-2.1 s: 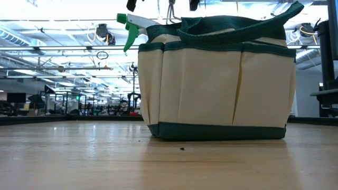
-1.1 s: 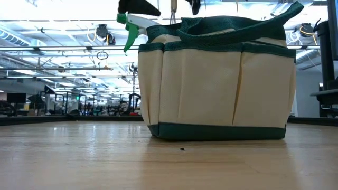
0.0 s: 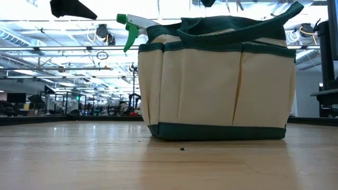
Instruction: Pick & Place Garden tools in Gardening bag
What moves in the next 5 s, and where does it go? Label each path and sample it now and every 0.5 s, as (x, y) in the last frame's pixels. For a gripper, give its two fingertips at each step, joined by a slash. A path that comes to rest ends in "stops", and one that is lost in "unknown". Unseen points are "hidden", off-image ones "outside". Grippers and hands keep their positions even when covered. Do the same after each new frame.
small hand rake with wooden handle: hidden (222, 14) (221, 25) hidden hidden hidden hidden hidden hidden hidden hidden
beige and green gardening bag: (217, 79) (217, 79) (217, 79) (218, 78) (221, 78) (224, 79) stops
robot's left gripper: (98, 18)/outside (84, 18)/outside stops
robot's right gripper: outside outside (197, 20)/(196, 25) (198, 36)/(196, 40) (198, 43)/(196, 49) (204, 35)/(198, 48) (207, 6)/(198, 25) outside outside outside outside

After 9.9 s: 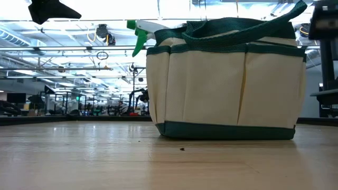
garden trowel with wooden handle: hidden hidden hidden hidden hidden hidden hidden hidden hidden (215, 16) (211, 30)
robot's left gripper: (82, 16)/outside (84, 10)/outside (86, 6)/outside (88, 2)/outside stops
robot's right gripper: outside outside outside outside outside outside outside outside outside outside/(198, 1) (214, 37)/(214, 39)

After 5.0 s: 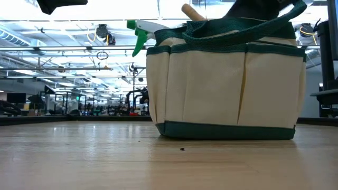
garden trowel with wooden handle: (211, 30) (217, 29) (220, 30) (216, 35) (210, 40) (208, 42) stops
robot's left gripper: (88, 1)/outside (88, 1)/outside (88, 1)/outside (88, 1)/outside (88, 1)/outside (88, 1)/outside (88, 1)/outside (89, 0)/outside (94, 17)/outside (86, 39)/(72, 9) (85, 50)/(72, 21)
robot's right gripper: (214, 37)/(214, 39) (223, 34)/(223, 37) (233, 46)/(232, 50) (238, 43)/(235, 52) outside/(221, 1) outside (214, 17)/(217, 20) (227, 59)/(229, 61) (234, 74)/(236, 76) (237, 96)/(238, 96) (235, 110)/(235, 110)

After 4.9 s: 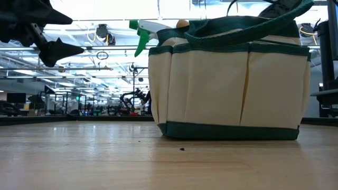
robot's left gripper: (85, 49)/(72, 21) (84, 51)/(72, 22) (84, 51)/(72, 23) (86, 53)/(75, 25) (88, 52)/(78, 25) (88, 52)/(78, 25) (89, 52)/(84, 22) (92, 29)/outside (92, 22)/outside (90, 20)/outside (91, 17)/outside
robot's right gripper: (236, 110)/(235, 109) (235, 107)/(236, 107) (239, 110)/(239, 109) (241, 118)/(242, 116) (242, 126)/(243, 124) (241, 125)/(241, 125) (247, 120)/(247, 120) (229, 77)/(229, 76) (205, 24)/(205, 23) outside outside

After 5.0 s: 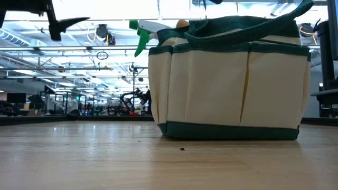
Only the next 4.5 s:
robot's left gripper: (91, 17)/outside outside outside outside outside outside (159, 3)/outside outside outside outside

